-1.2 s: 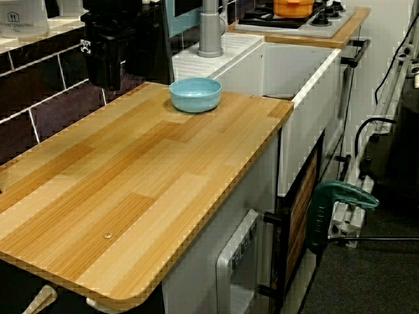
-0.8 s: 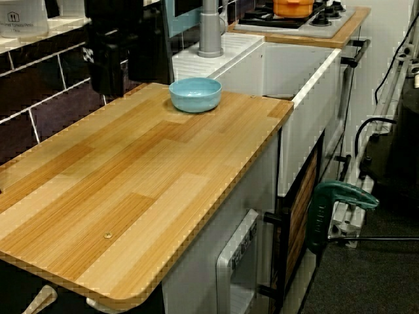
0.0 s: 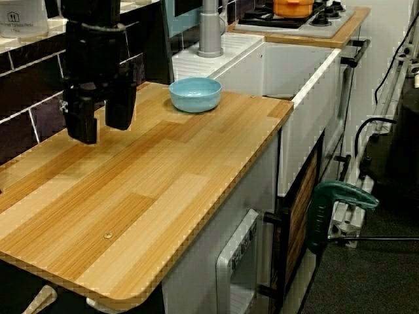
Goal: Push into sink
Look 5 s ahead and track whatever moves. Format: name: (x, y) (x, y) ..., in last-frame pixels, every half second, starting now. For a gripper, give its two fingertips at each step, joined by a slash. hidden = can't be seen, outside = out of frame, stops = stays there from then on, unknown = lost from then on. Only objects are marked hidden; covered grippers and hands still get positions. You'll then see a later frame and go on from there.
light blue bowl: (195, 95) (195, 95) (195, 95) (195, 95) (197, 93) (200, 90) (204, 86) stops
robot gripper: (88, 143)/(118, 128) (109, 140)/(137, 126) (127, 136)/(153, 122) (141, 129)/(166, 115) (154, 124)/(178, 110) (164, 124)/(188, 109) (175, 123)/(198, 109) (178, 115)/(202, 101) (173, 110)/(199, 97) (157, 112)/(184, 101) (141, 113)/(168, 104)

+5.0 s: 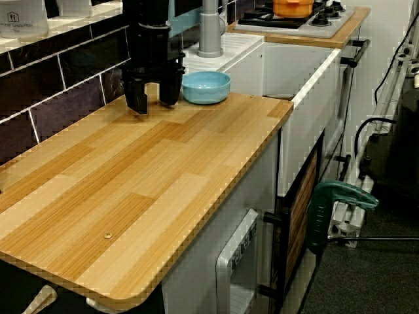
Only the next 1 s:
light blue bowl: (206, 88) (220, 85) (234, 82)
robot gripper: (141, 113)/(168, 104) (166, 112)/(192, 102) (191, 110)/(215, 100)

